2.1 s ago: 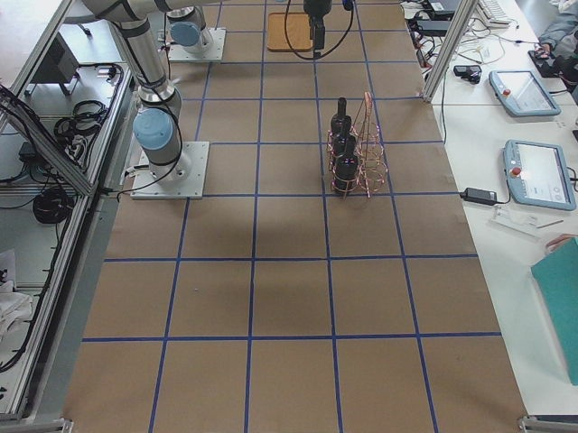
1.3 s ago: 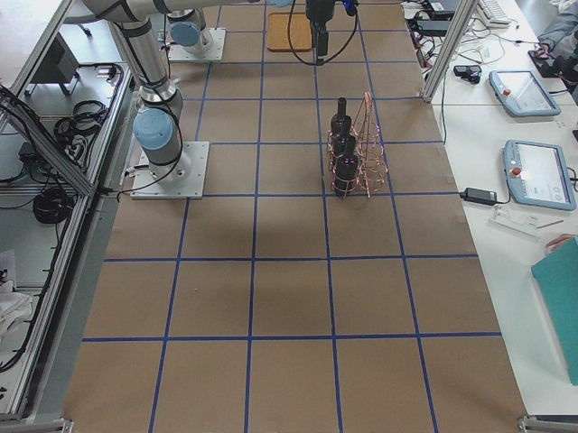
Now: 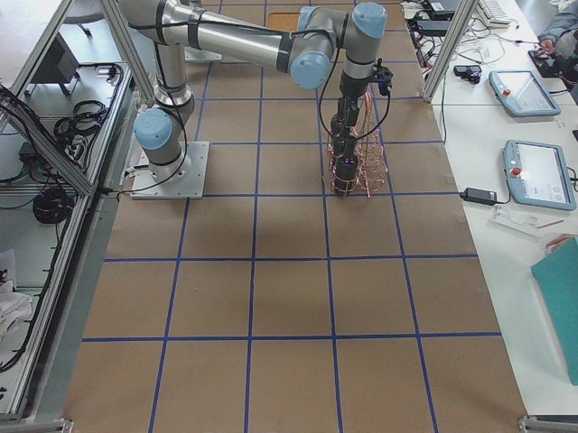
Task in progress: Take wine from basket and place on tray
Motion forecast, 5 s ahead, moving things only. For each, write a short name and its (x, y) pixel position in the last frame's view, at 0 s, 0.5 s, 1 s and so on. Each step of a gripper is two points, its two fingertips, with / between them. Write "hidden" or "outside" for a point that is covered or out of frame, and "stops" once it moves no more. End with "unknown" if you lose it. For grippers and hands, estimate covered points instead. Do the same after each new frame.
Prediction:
dark wine bottle: (344, 149) (344, 149) (344, 149) (344, 149) (344, 147) (344, 141) (328, 109) (297, 78) (296, 63) (295, 55) (294, 60)
robot's right gripper: (344, 111)/(346, 131) (349, 116)/(350, 135) (345, 121)/(346, 137) (343, 126)/(344, 136) (343, 128)/(344, 135) (344, 121)/(345, 129) (328, 84)/(328, 91) (289, 45)/(289, 52) (287, 27)/(286, 33) (293, 28)/(291, 33) (293, 41)/(291, 45)

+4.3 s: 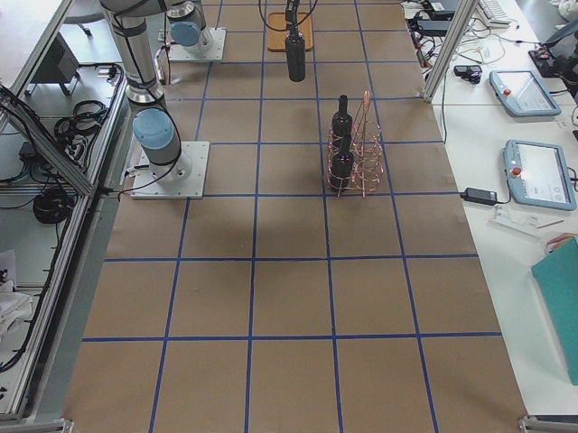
dark wine bottle: (295, 53) (295, 58) (294, 63) (294, 67) stops
robot's left gripper: outside outside outside outside outside outside outside (295, 4)/(290, 16) (300, 19)/(294, 31) (301, 33)/(295, 45) (300, 39)/(294, 51)
robot's right gripper: (291, 26)/(289, 31) (294, 37)/(291, 42) (291, 42)/(289, 47) (291, 44)/(289, 49) (300, 31)/(297, 45) (319, 35)/(321, 52) (311, 51)/(314, 68) (309, 57)/(312, 73) stops

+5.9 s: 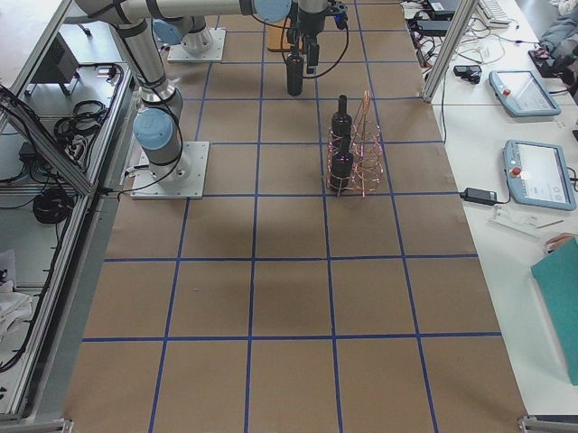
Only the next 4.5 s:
dark wine bottle: (294, 69) (297, 65) (303, 44) (304, 29) (298, 23) (292, 16) stops
robot's left gripper: (298, 44)/(294, 51) (299, 42)/(296, 47) (310, 19)/(308, 24) outside outside outside outside outside outside outside

